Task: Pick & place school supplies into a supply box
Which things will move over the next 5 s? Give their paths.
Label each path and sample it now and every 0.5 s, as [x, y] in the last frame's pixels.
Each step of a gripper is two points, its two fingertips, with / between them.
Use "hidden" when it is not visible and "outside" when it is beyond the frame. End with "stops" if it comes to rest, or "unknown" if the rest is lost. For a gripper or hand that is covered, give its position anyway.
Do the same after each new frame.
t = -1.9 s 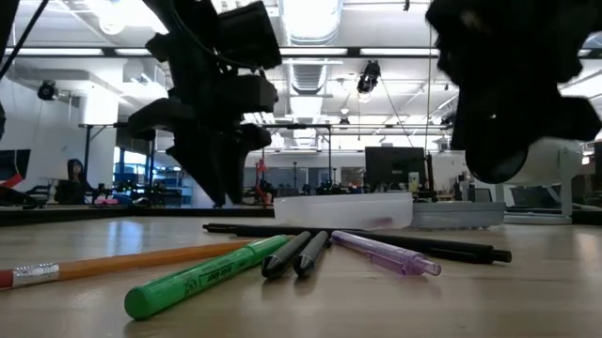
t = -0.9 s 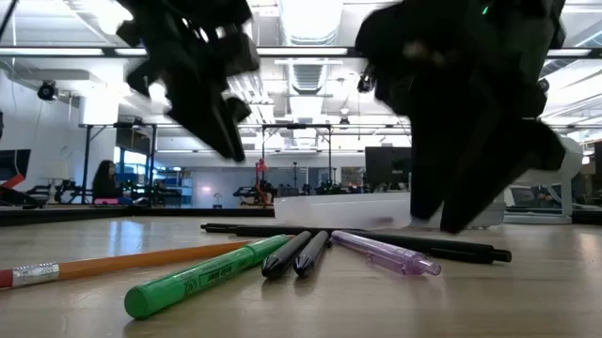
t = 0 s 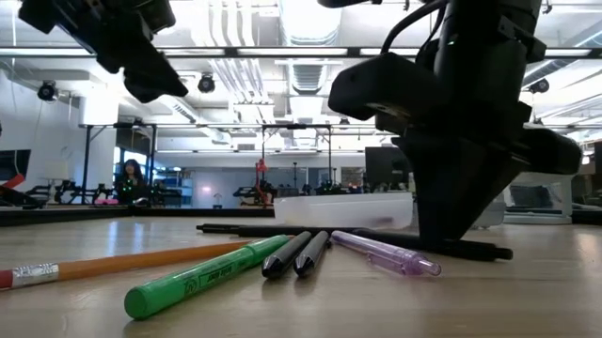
black click pen: [432, 244] [400, 182] [377, 121] [354, 166] [356, 192] hidden hidden hidden hidden hidden hidden
thin black pen: [263, 229] [263, 229] [263, 229] [263, 229] [263, 229] [263, 229] [263, 229] [263, 229] [261, 229] [293, 210] [326, 191]
black pen: [301, 232] [301, 232] [301, 232] [301, 232] [301, 232] [301, 232] [301, 232] [301, 232] [293, 234] stops
translucent purple pen: [386, 253] [386, 253] [386, 253] [386, 253] [386, 253] [386, 253] [386, 253] [386, 254] [397, 256] [401, 258] [404, 259]
robot's left gripper: [185, 92]/[178, 81] [181, 90]/[174, 79] [181, 92]/[174, 81] [187, 101]/[184, 91] [189, 105]/[189, 96] [184, 117]/[183, 108] [206, 174]/[195, 174] [251, 228]/[239, 232] [239, 242]/[237, 242] [231, 174]/[230, 174] [316, 160]/[315, 161]
robot's right gripper: [442, 277]/[443, 277] [380, 169]/[380, 169] [388, 121]/[388, 121] [352, 175]/[352, 175] [344, 200]/[351, 201] [334, 143]/[353, 152] [420, 128]/[443, 137] [496, 120]/[525, 125] [517, 132]/[547, 135] [519, 132]/[542, 134] [519, 134]/[537, 136]

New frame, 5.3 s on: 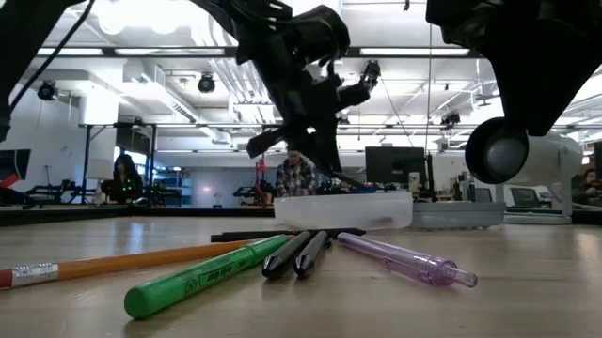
translucent purple pen: [406, 260] [406, 260] [406, 260] [406, 260] [415, 259] [435, 256] [442, 237] [372, 131] [350, 192] hidden hidden
robot's left gripper: [335, 172]/[334, 173] [302, 200]/[298, 202] [324, 172]/[310, 182] [246, 105]/[239, 98] [172, 117]/[163, 107] [168, 111]/[159, 101] [168, 115]/[159, 104] [177, 110]/[169, 99] [176, 122]/[172, 110] [184, 145]/[179, 133] [203, 169]/[196, 160]
robot's right gripper: [521, 134]/[537, 136] [524, 136]/[534, 137] [521, 136]/[530, 138] [435, 178]/[460, 191] [375, 246]/[422, 254] [398, 282]/[420, 279] [402, 228]/[403, 228] [359, 138]/[359, 138] [346, 188]/[353, 188] [331, 137]/[351, 141] [399, 108]/[429, 116]

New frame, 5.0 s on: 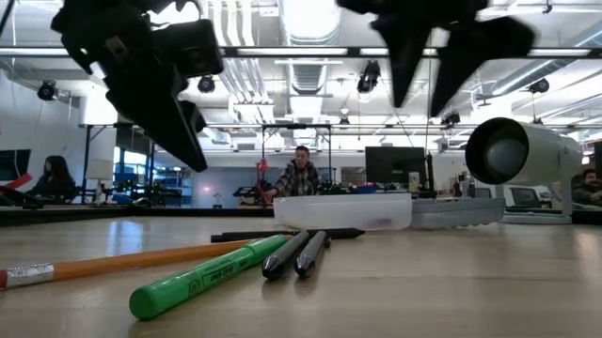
black pen: [288, 235] [287, 235] [286, 235] [283, 221] [271, 155] [292, 126] [310, 173] hidden hidden hidden hidden
robot's left gripper: [203, 169]/[196, 160] [257, 207]/[254, 206] [251, 231]/[247, 235] [267, 247]/[265, 250] [244, 184]/[243, 184] [283, 125]/[281, 126] [305, 181]/[302, 182] [333, 164]/[321, 175] [272, 121]/[265, 121] [211, 164]/[214, 153] [219, 200]/[226, 196]
robot's right gripper: [399, 108]/[429, 116] [486, 114]/[521, 123] [489, 107]/[522, 117] [483, 106]/[516, 116] [479, 105]/[511, 116] [468, 104]/[502, 114] [470, 104]/[500, 114] [476, 104]/[502, 113] [500, 108]/[522, 115] [505, 118]/[530, 130] [519, 156]/[546, 165]

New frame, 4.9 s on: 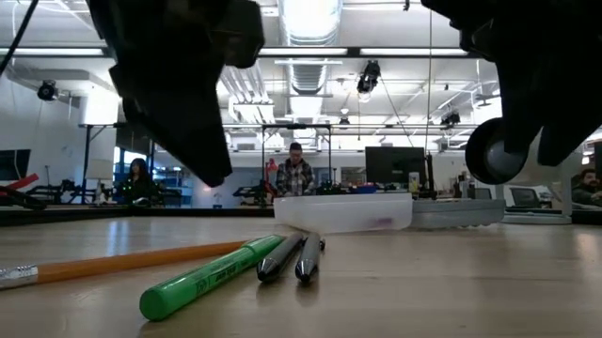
orange pencil: [125, 262] [123, 264] [125, 235] [180, 167] [280, 122] [325, 186] hidden hidden hidden hidden hidden
grey pen with black tip: [309, 256] [309, 256] [317, 257] [323, 258] [323, 258] [323, 258] [323, 258] [322, 258] [316, 258] [307, 257] [368, 255]
grey pen with black tip: [279, 256] [279, 256] [287, 257] [293, 258] [293, 258] [293, 258] [293, 258] [293, 258] [290, 257] [279, 252] [283, 248]
green highlighter: [212, 276] [212, 276] [212, 276] [212, 276] [212, 276] [212, 276] [212, 276] [212, 276] [209, 276] [205, 276] [234, 277]
robot's left gripper: [220, 184]/[227, 176] [213, 247]/[221, 248] [175, 273]/[175, 274] [267, 122]/[267, 122] [298, 115]/[298, 114] [326, 156]/[326, 156] [271, 82]/[271, 82] [159, 79]/[159, 79] [138, 96]/[138, 96] [131, 102]/[131, 102] [130, 99]/[130, 99]
robot's right gripper: [518, 154]/[545, 163] [517, 155]/[543, 164] [513, 154]/[539, 163] [476, 144]/[502, 155] [450, 121]/[478, 135] [444, 116]/[472, 130] [447, 119]/[476, 138] [358, 172]/[390, 190] [331, 232]/[370, 242] [310, 254]/[334, 257] [348, 272]/[368, 271]

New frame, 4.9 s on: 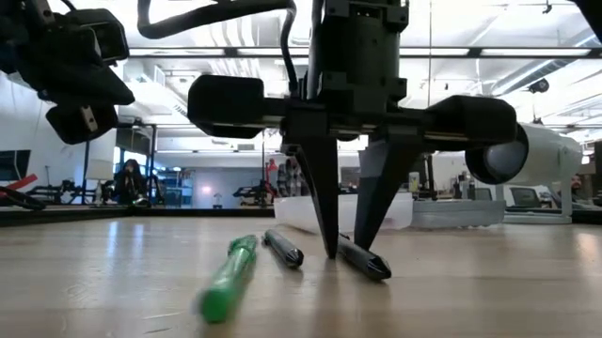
grey pen with black tip: [359, 256] [403, 252] [362, 103] [336, 191] hidden hidden hidden hidden hidden hidden hidden
green highlighter: [229, 278] [252, 275] [252, 275] [252, 275] [252, 275] [252, 275] [252, 275] [246, 271] [242, 262] [285, 200] [326, 187]
robot's left gripper: [130, 99]/[130, 99] [130, 99]/[130, 99] [132, 97]/[132, 97] [137, 96]/[137, 96] [126, 95]/[118, 83] [191, 166]/[170, 169] [243, 205]/[220, 211] [257, 244]/[236, 253] [209, 265]/[203, 267] [254, 155]/[252, 156] [320, 162]/[318, 163]
robot's right gripper: [347, 269]/[366, 269] [396, 262]/[398, 261] [359, 105]/[360, 105] [331, 170]/[339, 171] [309, 111]/[334, 116] [401, 87]/[426, 95] [484, 43]/[513, 59] [494, 45]/[523, 59] [493, 47]/[521, 60] [507, 23]/[541, 35] [487, 16]/[517, 28]

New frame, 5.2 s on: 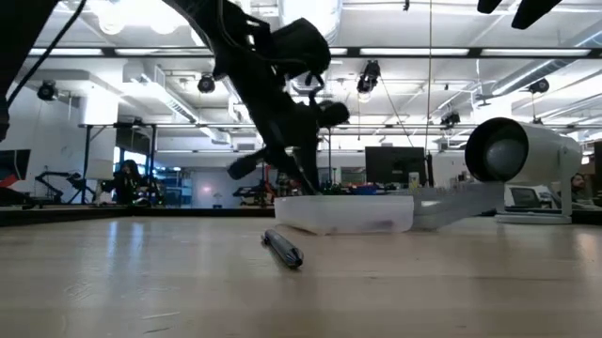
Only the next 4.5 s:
grey pen with black tip: [283, 248] [283, 248] [283, 248] [278, 247] [252, 244] [223, 242] [231, 235] [269, 198] [308, 162] [333, 133]
robot's left gripper: [316, 190]/[313, 191] [342, 142]/[333, 154] [223, 77]/[211, 78] [138, 78]/[123, 71] [132, 70]/[115, 62] [122, 44]/[104, 31] [116, 29]/[97, 14] [112, 36]/[94, 22] stops
robot's right gripper: [487, 16]/[516, 28] [483, 19]/[511, 31] [366, 53]/[397, 71] [258, 166]/[318, 191] [282, 243]/[327, 244] [230, 181]/[269, 191] [239, 232]/[273, 237] [286, 246]/[311, 245] [303, 242]/[304, 242] [325, 134]/[326, 134]

